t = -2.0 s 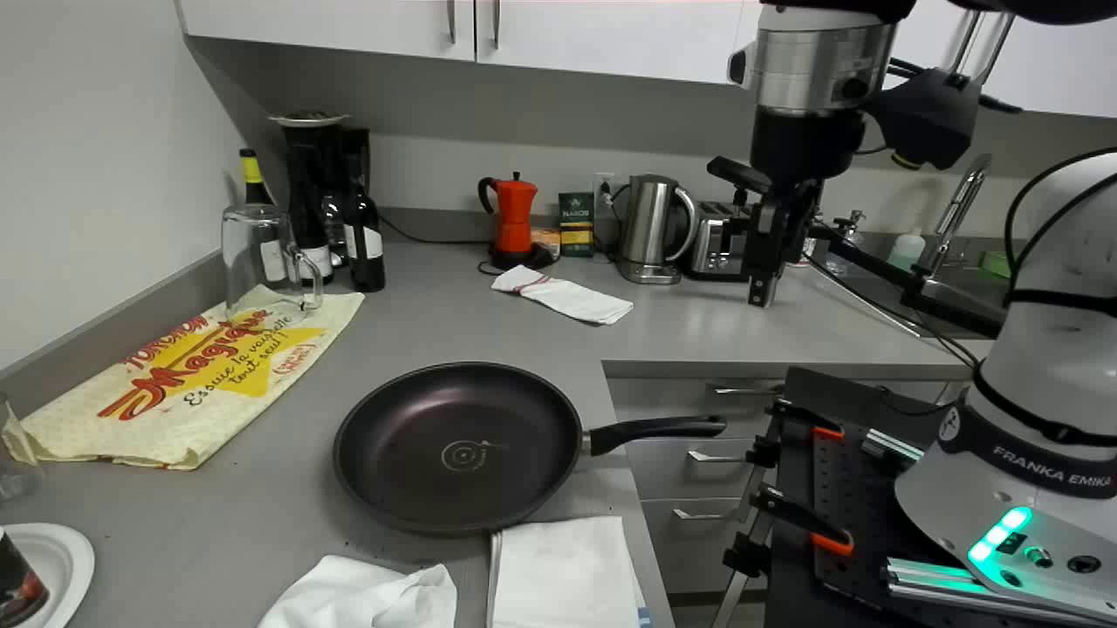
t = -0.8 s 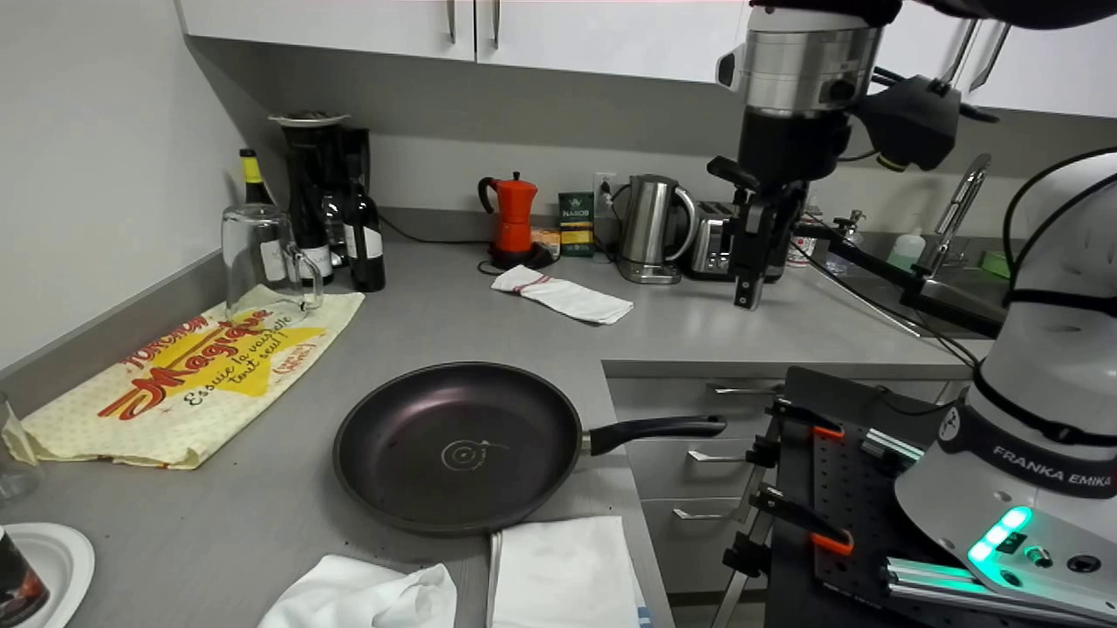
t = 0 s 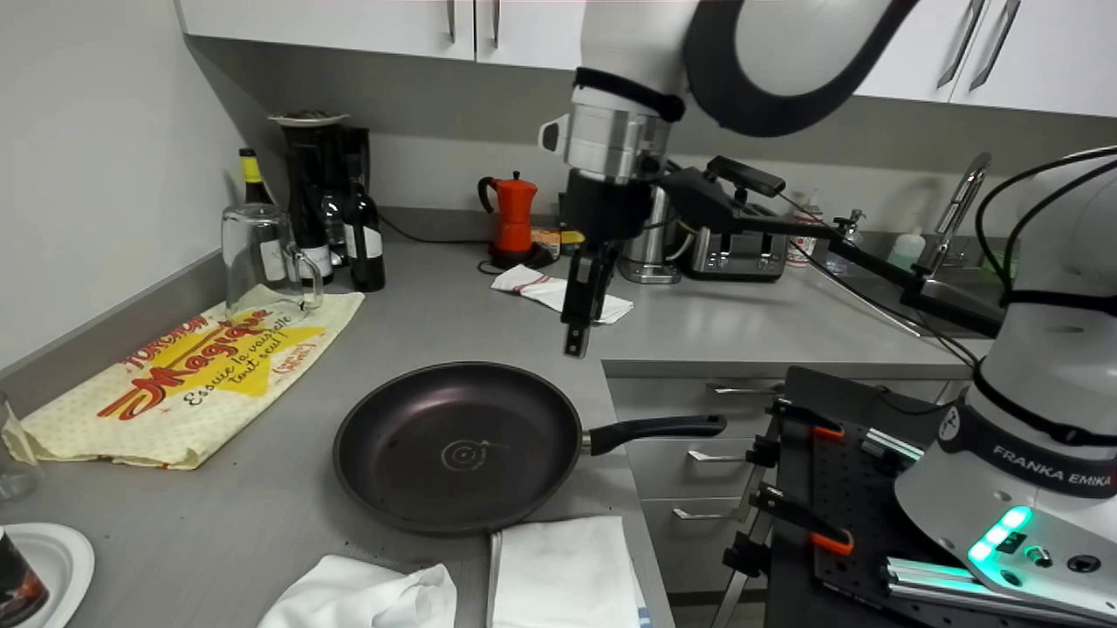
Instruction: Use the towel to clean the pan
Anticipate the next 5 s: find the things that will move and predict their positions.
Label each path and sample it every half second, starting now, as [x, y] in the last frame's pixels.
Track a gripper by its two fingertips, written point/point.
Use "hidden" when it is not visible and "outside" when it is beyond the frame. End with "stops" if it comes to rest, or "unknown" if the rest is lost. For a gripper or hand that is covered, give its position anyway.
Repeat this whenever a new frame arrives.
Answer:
white towel with blue stripes: [361, 611] [361, 611] [361, 611] [361, 611] [361, 611] [361, 611] [363, 614] [365, 621] [362, 622] [351, 617] [393, 507]
gripper: [589, 318]/[573, 355] [497, 372]/[488, 415] [439, 410]/[425, 459] [392, 459]/[361, 519] [368, 512]/[325, 586] [385, 551]/outside [386, 596]/outside outside outside [373, 626]/outside [431, 455]/[428, 461]

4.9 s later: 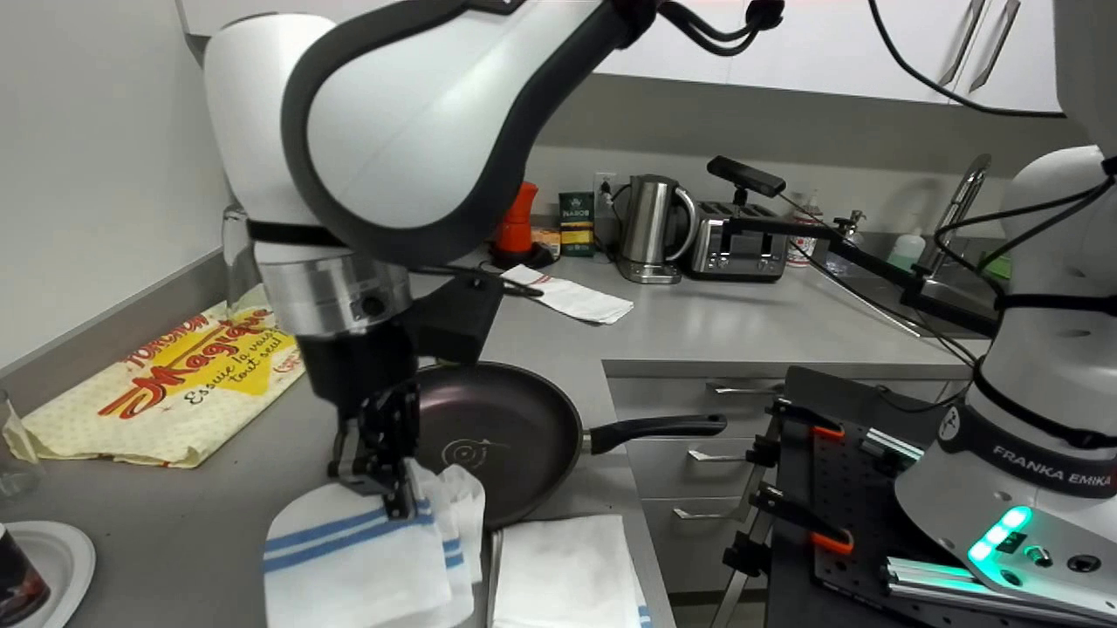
white towel with blue stripes: [370, 558] [454, 377] [483, 347] [483, 377] [471, 384] [463, 389] [464, 390] [459, 405] [451, 426] [439, 453] [434, 473]
gripper: [407, 509]/[404, 516] [476, 343]/[474, 347] [502, 323]/[500, 326] [499, 351]/[497, 355] [482, 363]/[480, 367] [481, 368]/[479, 372] [481, 370]/[479, 375] [479, 398]/[477, 402] [469, 415]/[466, 420] [465, 444]/[461, 449] [458, 486]/[453, 490]

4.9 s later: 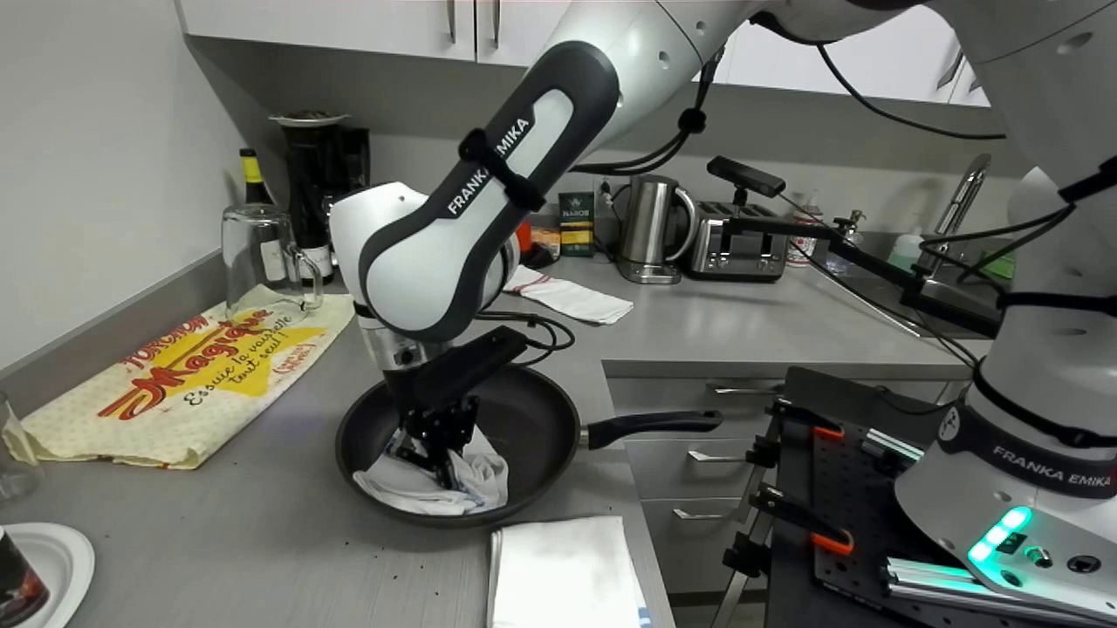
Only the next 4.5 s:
white towel with blue stripes: [435, 471] [428, 482] [406, 477] [381, 496] [353, 604] [360, 606] [366, 607] [375, 607] stops
gripper: [459, 480]/[454, 485] [454, 502]/[449, 505] [437, 471]/[432, 474] [398, 444]/[391, 449] [382, 591]/[376, 602] [342, 612]/[336, 622] [367, 579]/[362, 588] [412, 571]/[392, 613] [499, 496]/[471, 578] [596, 397]/[577, 459]

